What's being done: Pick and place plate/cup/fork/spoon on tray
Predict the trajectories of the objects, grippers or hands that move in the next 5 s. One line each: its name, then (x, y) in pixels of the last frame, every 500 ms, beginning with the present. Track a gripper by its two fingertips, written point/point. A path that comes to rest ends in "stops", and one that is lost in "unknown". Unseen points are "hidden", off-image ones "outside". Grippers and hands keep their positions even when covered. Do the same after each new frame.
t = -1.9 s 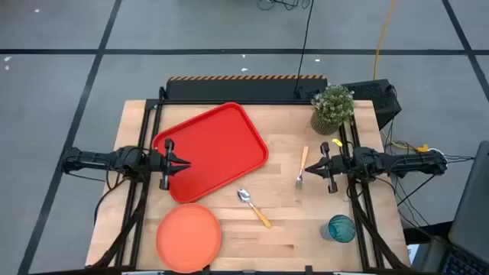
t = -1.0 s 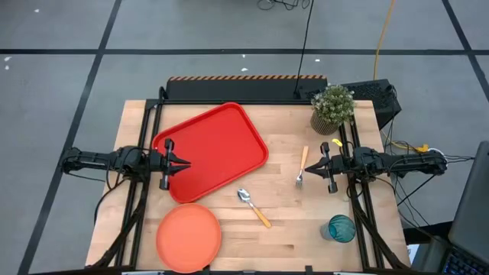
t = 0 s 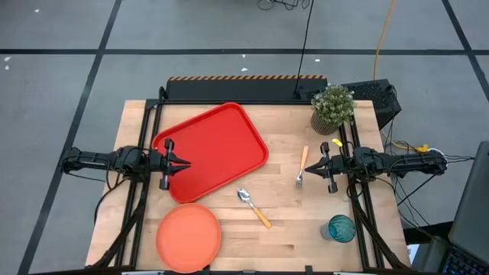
robot's left gripper: (191, 164)/(191, 167) (191, 164)/(191, 167) (191, 164)/(191, 167) (191, 164)/(191, 167) (189, 159)/(189, 161) (188, 158)/(188, 160) (189, 155)/(189, 157) (188, 151)/(188, 154) (195, 142)/(195, 144) (218, 142)/(218, 145) (214, 148)/(215, 150)
robot's right gripper: (304, 171)/(304, 171) (304, 171)/(304, 171) (304, 171)/(304, 171) (304, 171)/(304, 171) (304, 171)/(304, 171) (306, 167)/(306, 167) (311, 161)/(311, 161) stops

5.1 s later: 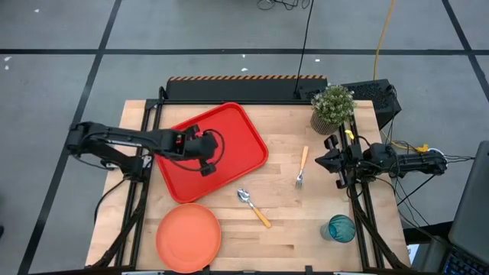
orange plate: (189, 238) (189, 238) (189, 238) (189, 238) (189, 238) (189, 238) (189, 237) (191, 237) (189, 240) (192, 230) (196, 207)
robot's left gripper: (212, 148)/(213, 150) (208, 164)/(209, 166) (202, 188)/(201, 191) (203, 199)/(202, 201) (204, 201)/(203, 203) (205, 201)/(203, 208) (204, 201)/(201, 209) (201, 204)/(201, 205) (197, 208)/(197, 208) (201, 199)/(201, 200) (201, 176)/(201, 176)
robot's right gripper: (314, 161)/(314, 161) (310, 164)/(310, 164) (309, 164)/(309, 164) (309, 165)/(309, 165) stops

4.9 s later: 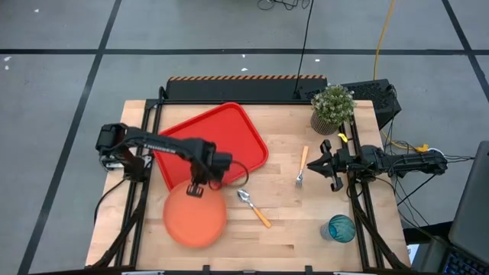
orange plate: (195, 214) (202, 177) (205, 154) (205, 152) stops
robot's left gripper: (202, 182)/(202, 182) (207, 142)/(207, 142) (203, 125)/(203, 125) (203, 125)/(203, 125) (205, 124)/(206, 128) (202, 113)/(202, 118) (196, 115)/(199, 120) (207, 120)/(210, 126) (215, 123)/(218, 128) (201, 124)/(204, 129) (197, 129)/(200, 134)
robot's right gripper: (307, 168)/(306, 166) (307, 168)/(307, 166) (307, 168)/(307, 166) (307, 168)/(306, 167) (306, 169)/(306, 167) (306, 169)/(305, 168) (305, 170)/(304, 169) (303, 159)/(303, 156) (288, 148)/(289, 144) (269, 136)/(271, 133) (264, 142)/(266, 139)

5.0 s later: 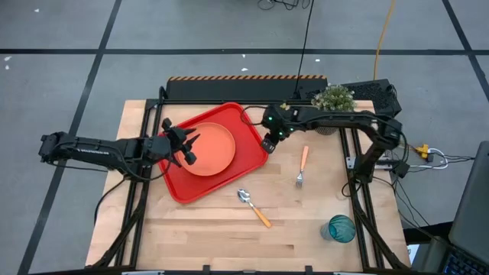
orange plate: (206, 149) (206, 149) (206, 149) (206, 149) (208, 149) (214, 152) (220, 154) (221, 154) (222, 155) (223, 156) (225, 158)
red tray: (209, 152) (209, 152) (209, 152) (209, 152) (210, 152) (216, 155) (222, 157) (222, 157) (224, 158) (226, 159) (230, 160)
robot's left gripper: (197, 129)/(200, 134) (197, 130)/(200, 135) (197, 135)/(200, 140) (197, 137)/(200, 142) (197, 137)/(200, 142) (196, 138)/(199, 143) (190, 146)/(194, 151) (182, 167)/(185, 171) (178, 172)/(182, 176) (176, 161)/(179, 165) (177, 153)/(181, 157)
robot's right gripper: (264, 142)/(266, 139) (261, 146)/(264, 143) (257, 142)/(260, 139) (257, 161)/(257, 157) (257, 161)/(257, 157) (271, 166)/(271, 163) (272, 168)/(272, 164) (272, 168)/(273, 164) (275, 169)/(275, 165) (275, 177)/(275, 173) (276, 184)/(276, 180)

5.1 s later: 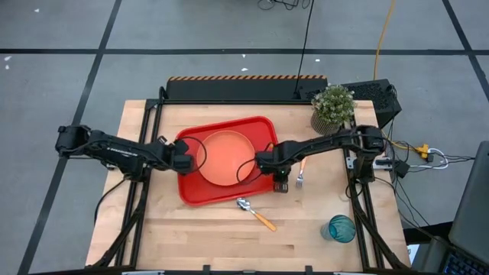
orange plate: (226, 158) (226, 158) (226, 158) (226, 158) (226, 158) (226, 158) (228, 158) (228, 162) (234, 163) (240, 164) (236, 166)
red tray: (231, 160) (231, 160) (231, 160) (231, 160) (231, 160) (231, 160) (232, 161) (230, 165) (237, 167) (245, 167) (234, 168)
robot's left gripper: (178, 150)/(181, 154) (167, 155)/(172, 158) (167, 163)/(171, 167) (169, 165)/(173, 169) (169, 171)/(172, 175) (171, 165)/(174, 168) (174, 162)/(178, 165) (175, 157)/(179, 160) (182, 159)/(186, 162) (188, 164)/(192, 168) (192, 162)/(195, 165)
robot's right gripper: (278, 178)/(278, 174) (281, 150)/(283, 146) (286, 156)/(288, 153) (280, 138)/(282, 135) (282, 143)/(284, 140) (281, 147)/(283, 144) (282, 156)/(284, 153) (281, 171)/(283, 168) (289, 173)/(290, 170) (295, 166)/(297, 163) (289, 172)/(291, 169)

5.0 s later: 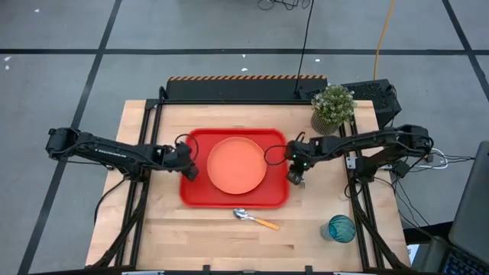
orange plate: (237, 166) (227, 167) (232, 167) (236, 167) (241, 168) (247, 169) stops
red tray: (235, 168) (225, 170) (230, 170) (235, 170) (239, 171) (246, 172) stops
robot's left gripper: (192, 162)/(195, 165) (192, 163)/(196, 166) (169, 157)/(173, 161) (169, 163)/(173, 167) (180, 166)/(183, 169) (186, 172)/(190, 175) (190, 176)/(193, 179) (198, 169)/(201, 174) (208, 120)/(211, 125) (224, 113)/(226, 119) (224, 117)/(225, 123)
robot's right gripper: (290, 172)/(292, 168) (292, 173)/(294, 170) (296, 169)/(298, 166) (295, 161)/(297, 157) (295, 160)/(297, 157) (296, 161)/(298, 157) (307, 156)/(310, 153) (305, 159)/(307, 156) (283, 156)/(283, 152) (286, 136)/(287, 132) (314, 152)/(317, 149)

